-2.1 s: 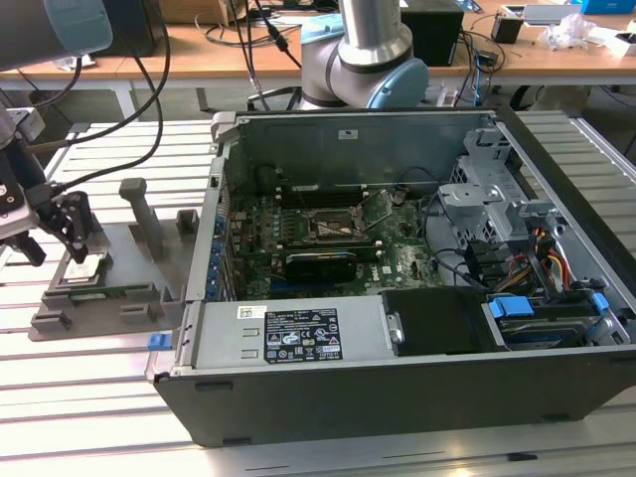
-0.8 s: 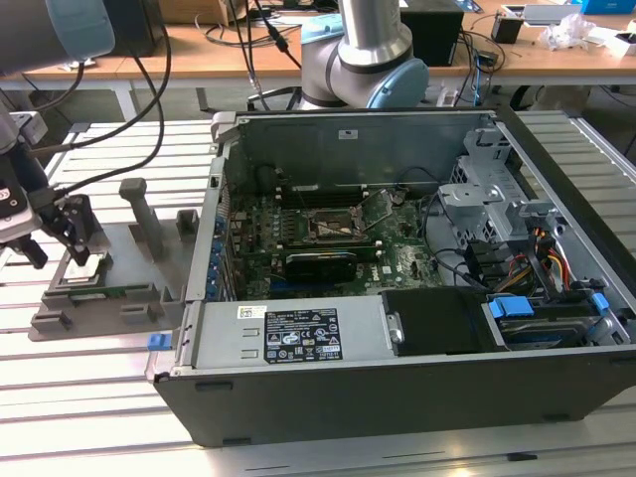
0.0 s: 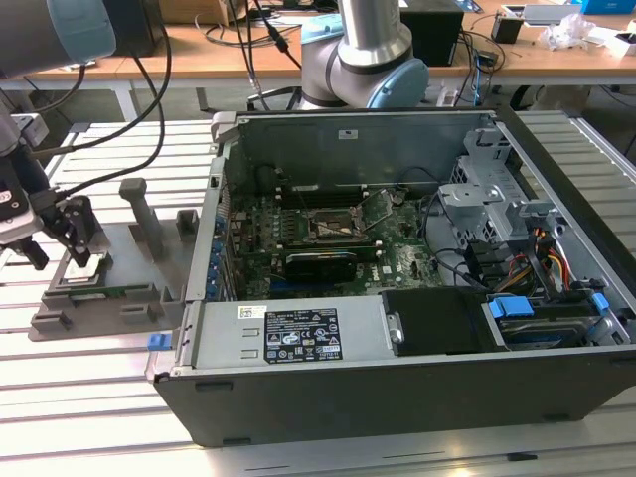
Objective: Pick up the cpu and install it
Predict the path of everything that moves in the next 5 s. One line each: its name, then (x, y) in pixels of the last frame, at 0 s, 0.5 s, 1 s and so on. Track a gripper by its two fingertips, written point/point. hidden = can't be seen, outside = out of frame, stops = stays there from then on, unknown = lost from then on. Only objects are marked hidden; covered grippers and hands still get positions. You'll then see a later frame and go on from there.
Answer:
black two-finger gripper: (41, 267)/(84, 265) (43, 270)/(84, 267) (44, 271)/(86, 268) (50, 268)/(91, 265) (55, 266)/(96, 263) (57, 268)/(99, 265) (58, 269)/(100, 266) (59, 271)/(101, 268) stops

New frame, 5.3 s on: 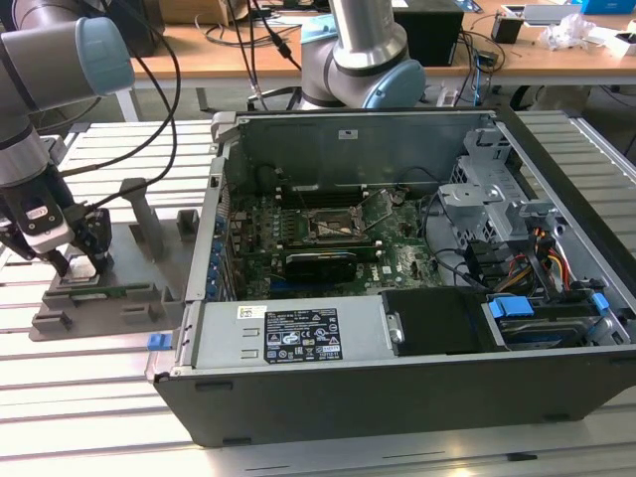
silver square CPU: (82, 267) (82, 267) (82, 267) (80, 264) (78, 261) (76, 259) (74, 256) (71, 254) (69, 251) (67, 248) (64, 245)
black two-finger gripper: (63, 273)/(101, 270) (63, 273)/(101, 270) (62, 272)/(101, 270) (61, 270)/(100, 267) (59, 267)/(97, 264) (57, 265)/(96, 262) (55, 262)/(94, 259) (53, 259)/(92, 256) (51, 256)/(90, 253) (48, 252)/(87, 249) (45, 249)/(85, 246)

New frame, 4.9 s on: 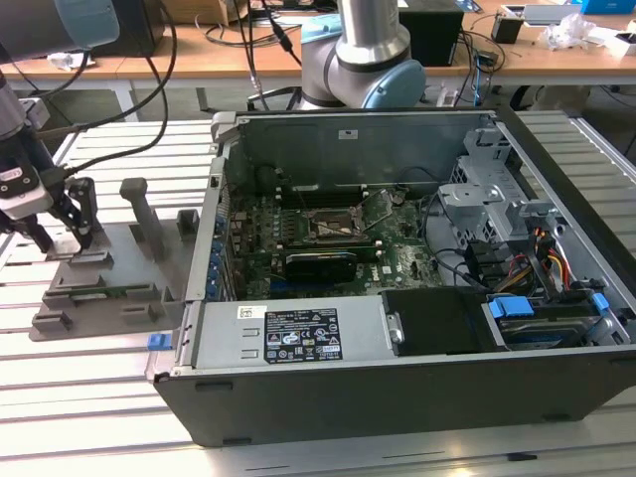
silver square CPU: (65, 245) (62, 242) (59, 239) (57, 236) (54, 232) (51, 227) (48, 223) (46, 219) (44, 217) (41, 213) (39, 209)
black two-finger gripper: (46, 249)/(85, 246) (43, 246)/(83, 243) (41, 243)/(81, 240) (39, 240)/(79, 237) (35, 236)/(77, 233) (32, 231)/(74, 228) (29, 228)/(72, 224) (27, 223)/(70, 220) (25, 221)/(68, 218) (22, 217)/(66, 214) (19, 213)/(64, 210)

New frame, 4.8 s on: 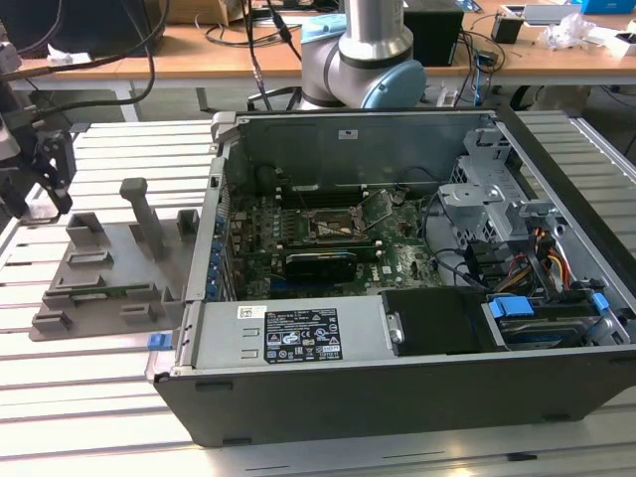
silver square CPU: (40, 211) (37, 206) (33, 200) (29, 193) (24, 186) (21, 181) (14, 172) (9, 165) (5, 159) (4, 150) (2, 141)
black two-finger gripper: (20, 215)/(65, 212) (17, 210)/(62, 207) (13, 205)/(59, 201) (8, 198)/(55, 194) (4, 191)/(51, 187) (0, 186)/(48, 182) (0, 177)/(41, 173) (0, 170)/(37, 166) (0, 164)/(34, 160) (0, 155)/(28, 151) (0, 145)/(23, 141)

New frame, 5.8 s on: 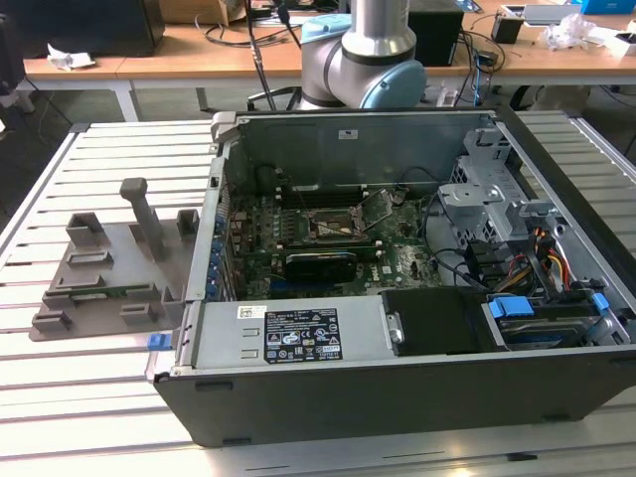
silver square CPU: (0, 127) hidden hidden hidden hidden hidden (6, 100) (15, 100) (25, 100) (34, 99) (43, 99)
black two-finger gripper: (0, 130)/(14, 126) (0, 124)/(12, 120) (0, 118)/(10, 114) (0, 112)/(9, 108) (0, 108)/(14, 104) (0, 107)/(24, 103) (0, 105)/(35, 101) (2, 105)/(45, 101) (3, 105)/(56, 101) (10, 105)/(65, 100) (19, 105)/(73, 100)

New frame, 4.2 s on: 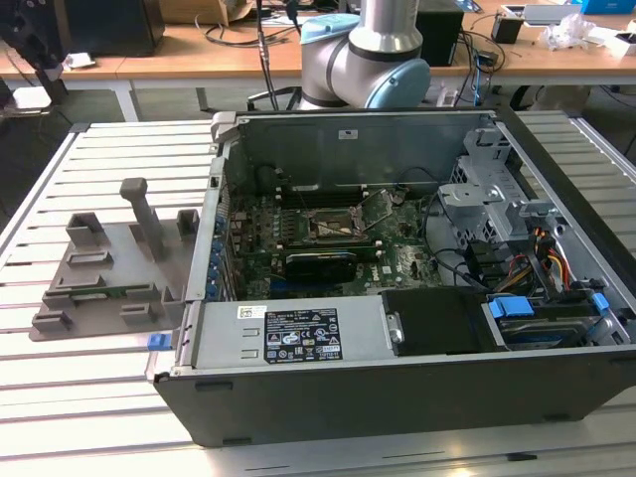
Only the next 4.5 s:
silver square CPU: (29, 99) (38, 99) (47, 99) (56, 98) (67, 98) (78, 97) (86, 97) (101, 97) (116, 96) (132, 95)
black two-finger gripper: (4, 105)/(60, 100) (13, 105)/(68, 100) (23, 105)/(77, 100) (32, 104)/(85, 100) (43, 104)/(97, 100) (53, 104)/(106, 100) (62, 103)/(115, 100) (76, 103)/(128, 100) (91, 103)/(144, 99) (108, 102)/(160, 98)

